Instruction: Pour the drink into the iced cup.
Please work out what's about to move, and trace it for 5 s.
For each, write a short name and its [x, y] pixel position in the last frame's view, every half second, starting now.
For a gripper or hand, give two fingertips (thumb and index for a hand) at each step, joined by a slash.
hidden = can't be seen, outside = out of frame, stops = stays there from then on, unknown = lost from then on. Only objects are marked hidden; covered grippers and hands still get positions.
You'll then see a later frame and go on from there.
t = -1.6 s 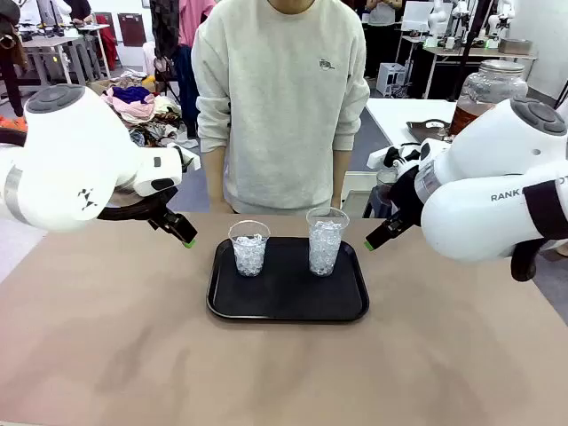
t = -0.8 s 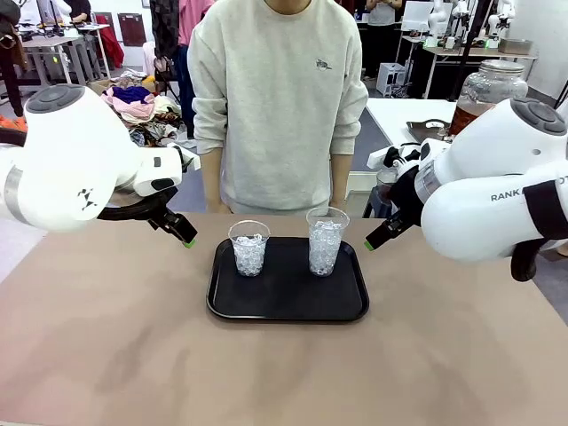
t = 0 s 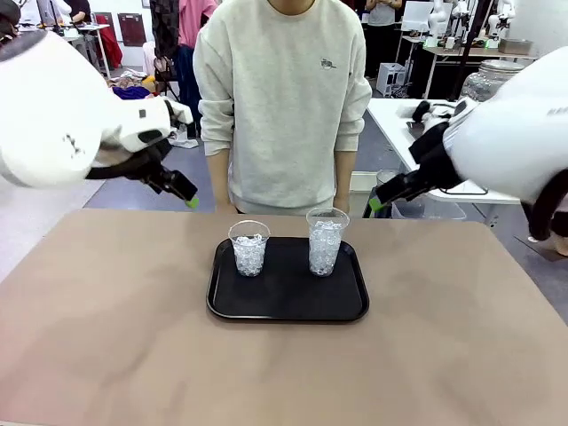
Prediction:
hand on the left: [238, 221]/[232, 232] [246, 220]/[240, 230] [254, 218]/[248, 229] [258, 216]/[252, 227] [260, 217]/[254, 227] [263, 217]/[257, 228] [260, 217]/[254, 228] [252, 220]/[246, 229] [246, 220]/[240, 230] [240, 208]/[235, 219] [234, 163]/[233, 184]
hand on the right: [335, 221]/[339, 232] [345, 221]/[349, 231] [354, 221]/[357, 231] [355, 221]/[359, 231] [356, 222]/[359, 232] [358, 223]/[361, 233] [356, 223]/[359, 233] [348, 222]/[351, 232] [342, 222]/[345, 232] [338, 222]/[341, 231] [335, 220]/[339, 230]
robot's left gripper: [193, 203]/[164, 190] [179, 171]/[152, 175] [171, 174]/[144, 182] [170, 169]/[142, 180] [159, 149]/[138, 178] [173, 141]/[160, 179] [173, 139]/[167, 178] [164, 138]/[159, 178] stops
robot's right gripper: [404, 199]/[372, 206] [423, 180]/[395, 166] [429, 181]/[403, 162] [420, 182]/[395, 158] [419, 173]/[405, 132] [415, 184]/[407, 139] stops

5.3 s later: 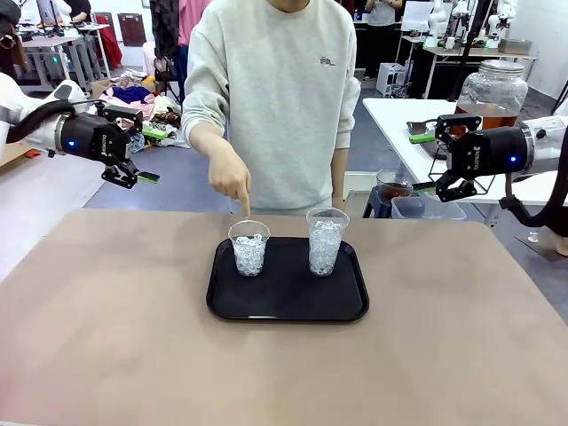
hand on the left: [248, 192]/[248, 219] [247, 199]/[247, 225] [248, 197]/[248, 225] [253, 192]/[251, 221] [257, 187]/[253, 217] [255, 185]/[250, 214] [253, 182]/[249, 211] [252, 182]/[248, 211] [255, 183]/[249, 212] [258, 184]/[251, 212] [257, 188]/[251, 216]
hand on the right: [333, 218]/[336, 228] [335, 214]/[339, 225] [340, 217]/[343, 227] [347, 219]/[350, 229] [353, 221]/[357, 231] stops
robot's left gripper: [164, 139]/[159, 178] [164, 139]/[159, 178] [164, 139]/[159, 178] [163, 135]/[163, 169] [162, 158]/[169, 176] [162, 155]/[169, 174] [170, 178]/[180, 175] [181, 206]/[188, 192] [181, 207]/[189, 192] [187, 220]/[193, 198] [202, 228]/[205, 203]

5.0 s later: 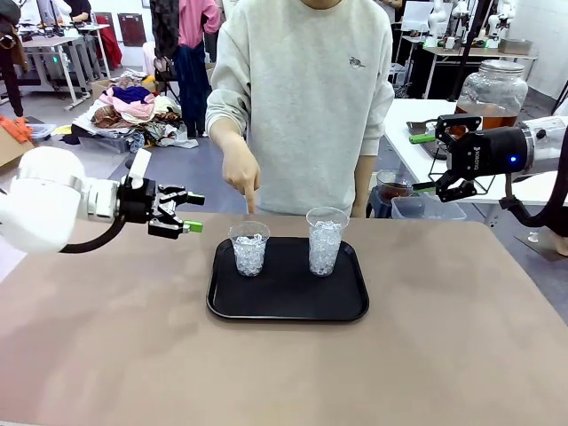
hand on the left: [257, 188]/[251, 216] [257, 188]/[251, 217] [253, 197]/[247, 218] [249, 205]/[243, 220] [245, 214]/[240, 221] [246, 215]/[240, 222] stops
robot's left gripper: [202, 228]/[205, 203] [208, 245]/[211, 221] [208, 244]/[211, 220] [212, 249]/[215, 226] [219, 251]/[223, 228] [224, 254]/[228, 231] [227, 257]/[231, 235] [231, 258]/[235, 235] [235, 260]/[239, 237] [238, 259]/[241, 237] [244, 260]/[247, 237]

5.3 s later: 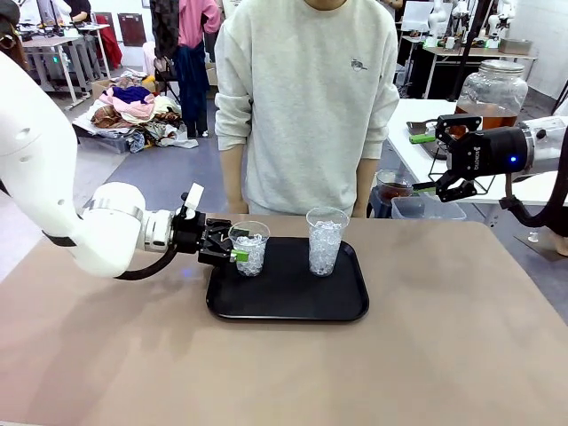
short clear plastic cup with ice: [249, 248] [249, 248] [250, 247] [251, 244] [256, 210] [264, 165] stops
hand on the left: [248, 217]/[243, 225] [249, 217]/[244, 225] [248, 217]/[243, 225] [248, 217]/[242, 225] [246, 217]/[240, 225] [247, 215]/[241, 222] [256, 200]/[250, 205] [276, 147]/[263, 153] [295, 117]/[267, 115] [294, 144]/[261, 148] [291, 148]/[258, 155]
hand on the right: [352, 223]/[356, 233] [353, 223]/[357, 233] [352, 223]/[356, 233] [351, 223]/[355, 233] [351, 223]/[355, 233] [351, 224]/[355, 233] [349, 223]/[353, 233] [348, 223]/[351, 232] [346, 222]/[349, 231] [343, 220]/[347, 229] [340, 214]/[343, 223]
robot's left gripper: [248, 257]/[250, 236] [252, 258]/[254, 236] [255, 256]/[255, 236] [257, 253]/[257, 235] [263, 220]/[261, 203] [274, 169]/[270, 154] stops

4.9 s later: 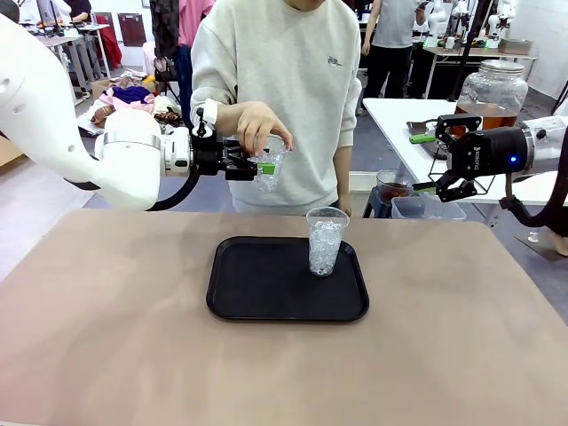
short clear plastic cup with ice: [267, 163] [267, 163] [267, 163] [267, 163] [265, 164] [264, 164] [264, 164] [263, 166] [264, 166] [283, 166] [345, 158]
hand on the left: [291, 148]/[258, 155] [291, 148]/[258, 155] [289, 148]/[257, 155] [289, 148]/[257, 155] [287, 149]/[255, 155] [286, 149]/[254, 155] [284, 149]/[252, 155] [283, 150]/[251, 157] [283, 151]/[252, 160] [301, 150]/[278, 160] [360, 140]/[356, 146]
hand on the right: [340, 214]/[343, 223] [338, 213]/[342, 222] [345, 216]/[348, 225] [350, 217]/[353, 226] [352, 217]/[355, 226] [353, 218]/[357, 226] [355, 219]/[358, 228] [355, 220]/[359, 229] [353, 219]/[357, 227] [350, 205]/[355, 212] [356, 163]/[360, 177]
robot's left gripper: [274, 169]/[270, 154] [274, 169]/[270, 154] [274, 169]/[270, 154] [274, 169]/[270, 154] [266, 173]/[262, 155] [235, 183]/[231, 167] [193, 202]/[196, 184] [174, 216]/[180, 194] stops

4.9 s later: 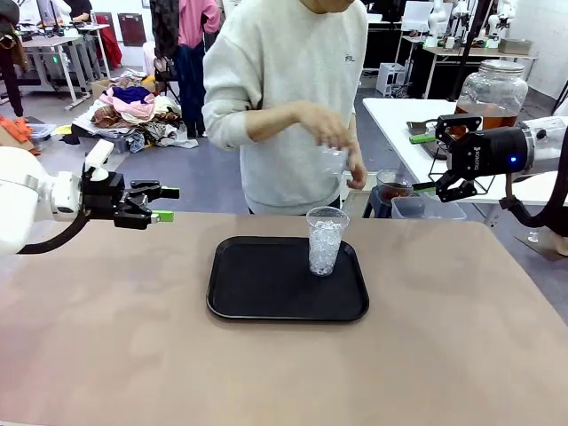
short clear plastic cup with ice: [333, 160] [395, 149] [416, 160] [419, 163] [426, 163] stops
hand on the left: [348, 142]/[341, 149] [411, 131]/[418, 135] [439, 119]/[448, 113] [437, 122]/[446, 116] [437, 123]/[446, 117] [440, 122]/[448, 115] [444, 121]/[451, 113] stops
hand on the right: [348, 170]/[349, 184] [387, 134]/[405, 149] [411, 159]/[424, 156] [414, 163]/[426, 158] [419, 163]/[433, 157] stops

